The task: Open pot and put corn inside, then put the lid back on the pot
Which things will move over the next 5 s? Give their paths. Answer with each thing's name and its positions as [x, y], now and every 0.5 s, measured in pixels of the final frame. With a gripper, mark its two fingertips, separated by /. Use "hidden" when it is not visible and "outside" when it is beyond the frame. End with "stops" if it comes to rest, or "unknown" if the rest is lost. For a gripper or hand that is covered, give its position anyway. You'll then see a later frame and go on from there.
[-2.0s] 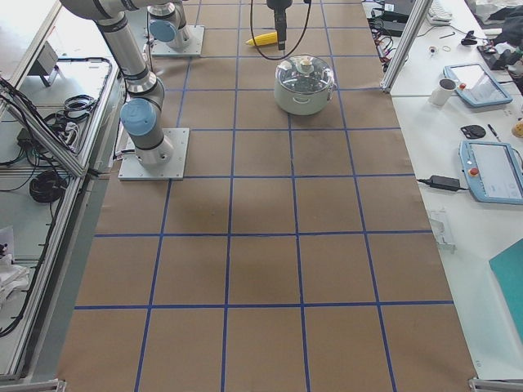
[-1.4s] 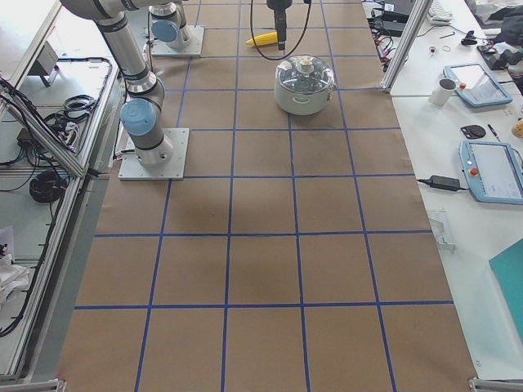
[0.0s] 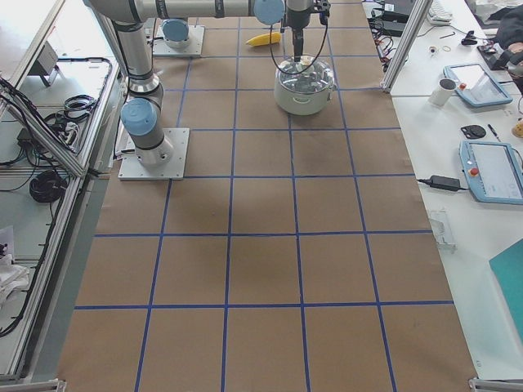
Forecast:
glass pot lid: [305, 73] [305, 73] [305, 73] [305, 73] [305, 73] [305, 73] [306, 71] [305, 67] [289, 52] [282, 55] [276, 60]
robot's left gripper: [277, 29]/[281, 38] [275, 41]/[280, 49] [271, 41]/[276, 49] [271, 43]/[274, 49] [270, 43]/[272, 47] [270, 29]/[272, 33] [280, 8]/[281, 12] [286, 3]/[287, 7] outside/[298, 2] [305, 5]/[306, 9] [312, 35]/[312, 39]
robot's right gripper: [296, 46]/[297, 63] [311, 54]/[313, 69] [313, 61]/[316, 75] [313, 67]/[314, 74] [313, 67]/[314, 73] [310, 63]/[311, 74] [307, 66]/[308, 75] [308, 59]/[309, 67] [292, 42]/[293, 50] [279, 48]/[281, 56] [277, 51]/[278, 60]

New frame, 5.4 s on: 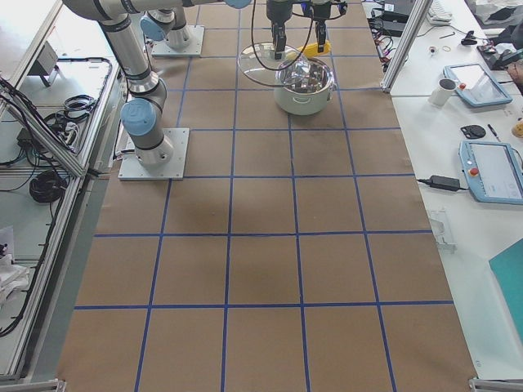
glass pot lid: [270, 64] [271, 64] [271, 64] [271, 64] [272, 64] [280, 67] [301, 65] [304, 67] [303, 70] stops
yellow corn cob: [310, 51] [308, 65] [308, 69] [308, 76] [308, 83] [303, 82] stops
robot's left gripper: [319, 51]/[320, 55] [318, 63]/[319, 67] [319, 67]/[320, 71] [319, 70]/[320, 74] [319, 65]/[322, 71] [323, 37]/[327, 44] [314, 1]/[320, 7] outside outside stops
robot's right gripper: [277, 52]/[279, 60] [277, 51]/[279, 60] [277, 51]/[279, 59] [277, 51]/[279, 60] [277, 52]/[279, 60] [285, 57]/[287, 65] [306, 57]/[306, 66] [307, 58]/[307, 65] [306, 62]/[306, 69] [306, 64]/[306, 71] [306, 66]/[307, 74]

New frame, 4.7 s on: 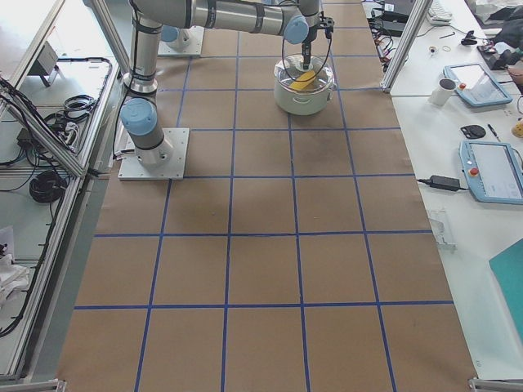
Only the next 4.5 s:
robot's right gripper: [306, 65]/[306, 72] [306, 67]/[307, 74] [307, 66]/[308, 74] [308, 66]/[308, 74] [308, 66]/[308, 74] [308, 66]/[309, 74] [309, 66]/[309, 74] [309, 56]/[310, 70] [287, 35]/[287, 49] [275, 36]/[276, 50]

